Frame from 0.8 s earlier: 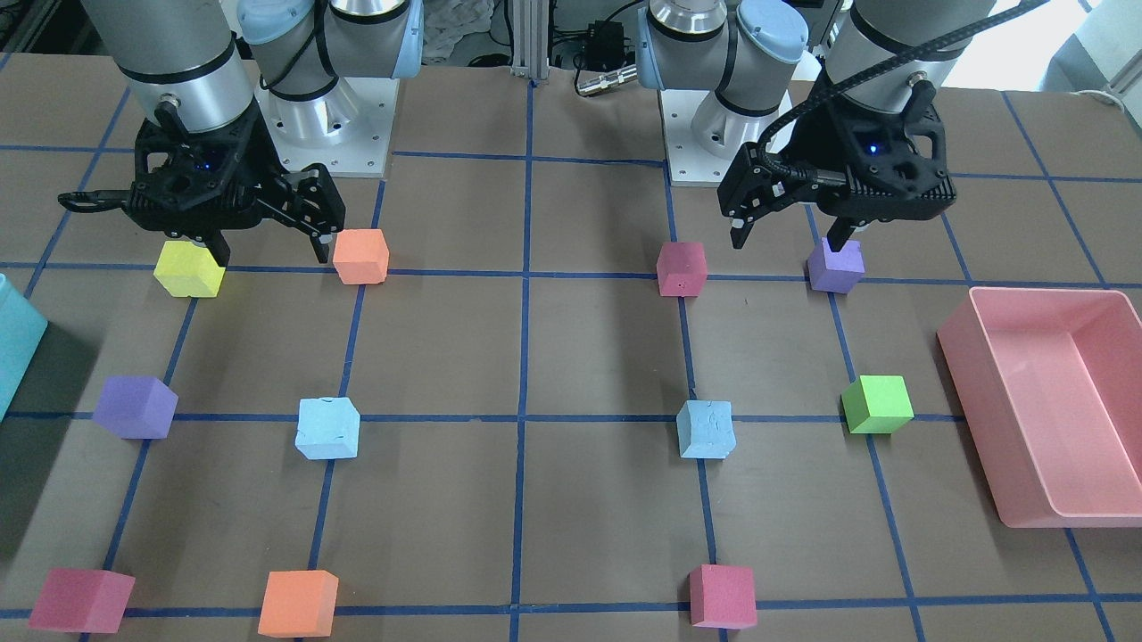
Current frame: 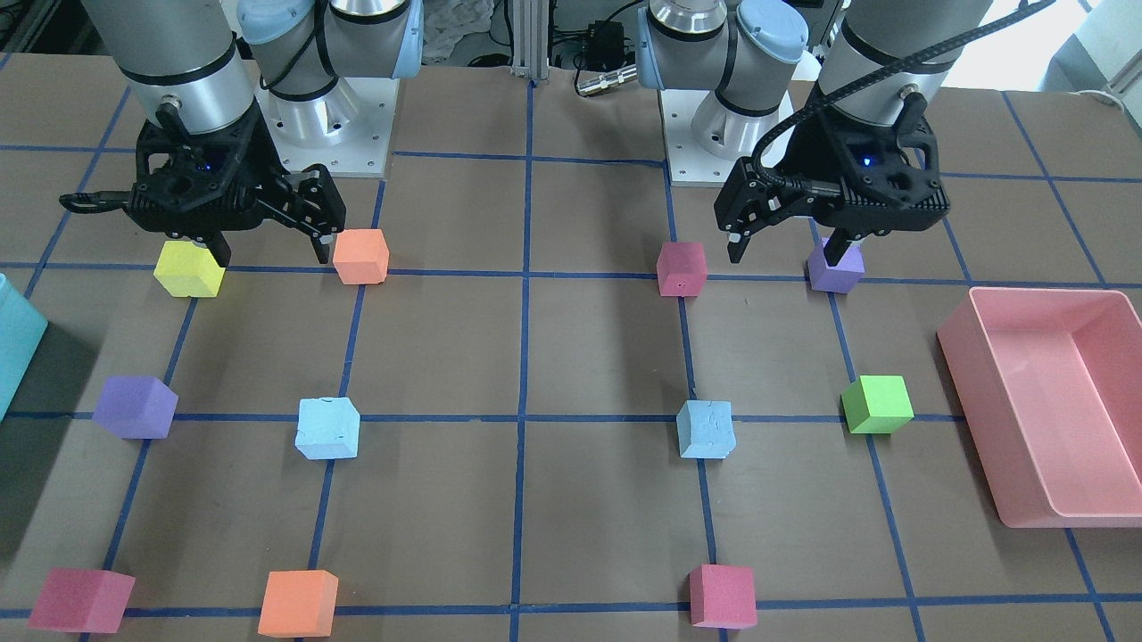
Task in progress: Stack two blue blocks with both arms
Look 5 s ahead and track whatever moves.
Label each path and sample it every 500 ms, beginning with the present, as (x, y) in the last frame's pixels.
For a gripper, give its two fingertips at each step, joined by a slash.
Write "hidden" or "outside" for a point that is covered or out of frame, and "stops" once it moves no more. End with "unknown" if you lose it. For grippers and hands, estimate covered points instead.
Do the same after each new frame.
light blue block: (328, 428) (328, 428) (328, 428) (328, 428) (328, 428) (349, 418) (390, 398) (487, 318) (525, 277) stops
light blue block: (705, 428) (705, 428) (705, 428) (705, 428) (705, 428) (705, 428) (705, 428) (705, 428) (708, 406) (672, 358) (628, 308)
robot's left gripper: (824, 261)/(736, 259) (811, 298)/(727, 297) (791, 374)/(713, 375) (764, 421)/(694, 422) (746, 438)/(681, 440) (737, 436)/(674, 437) (728, 436)/(679, 437) (727, 439)/(690, 439) (730, 420)/(692, 420) (709, 363)/(669, 362) (643, 302)/(605, 301)
robot's right gripper: (322, 258)/(230, 261) (327, 261)/(237, 264) (330, 260)/(239, 264) (348, 335)/(269, 340) (364, 427)/(293, 433) (357, 430)/(301, 435) (390, 409)/(350, 414) (519, 315)/(482, 318) (540, 269)/(506, 272) (547, 257)/(487, 263) (477, 197)/(391, 199)

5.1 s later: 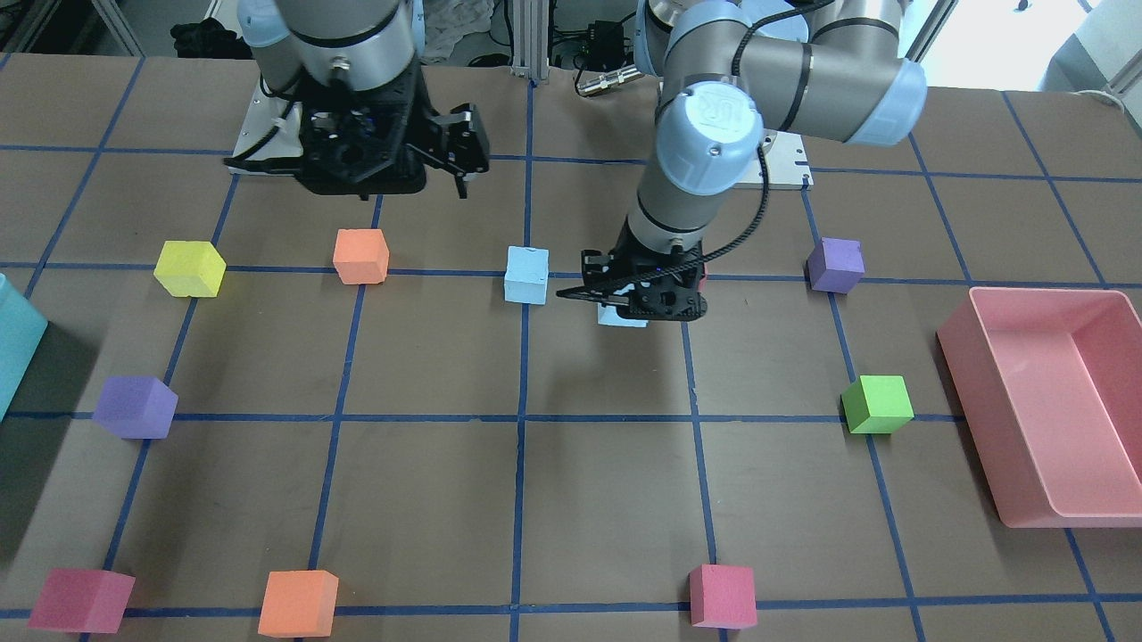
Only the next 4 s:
light blue block: (623, 301) (539, 244) (527, 242) stops
robot's left gripper: (631, 294)/(593, 293) (552, 251)/(516, 250) (538, 250)/(503, 249) (540, 255)/(504, 254) (540, 260)/(506, 259) (545, 261)/(507, 260) (551, 257)/(488, 255) (629, 260)/(553, 256) (810, 249)/(725, 244)
robot's right gripper: (459, 193)/(370, 195) (352, 254)/(257, 262) stops

